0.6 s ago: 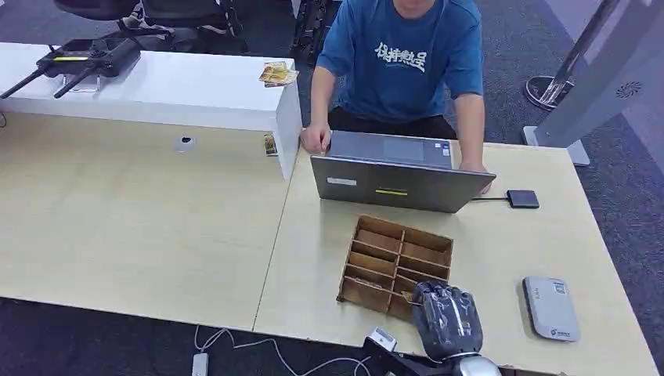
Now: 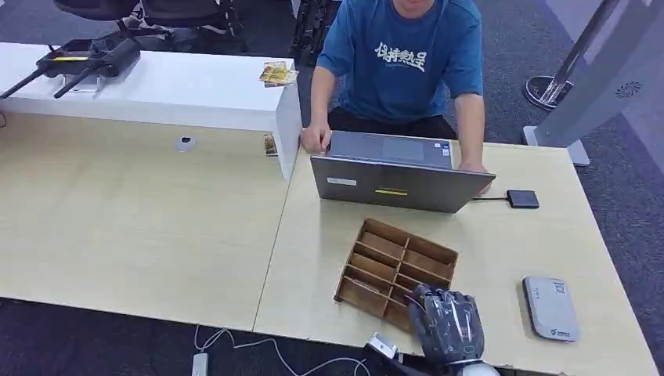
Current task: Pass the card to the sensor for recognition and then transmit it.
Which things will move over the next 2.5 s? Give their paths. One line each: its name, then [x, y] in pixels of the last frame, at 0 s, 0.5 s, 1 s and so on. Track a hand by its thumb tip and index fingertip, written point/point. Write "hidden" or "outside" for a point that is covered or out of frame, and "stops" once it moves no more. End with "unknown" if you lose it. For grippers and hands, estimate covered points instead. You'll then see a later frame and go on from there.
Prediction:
thin yellow card: [418, 305] [418, 292] [469, 271] hidden hidden hidden
robot hand: [414, 305]/[420, 292] [418, 297]/[423, 287] [475, 281]/[481, 274] [505, 223]/[513, 217] [526, 154]/[535, 150] [547, 86]/[557, 82]
human hand on the right: [463, 179]/[478, 195] [463, 179]/[478, 194] [463, 177]/[478, 193] [488, 151]/[502, 167] [520, 119]/[532, 134] [552, 87]/[562, 101]

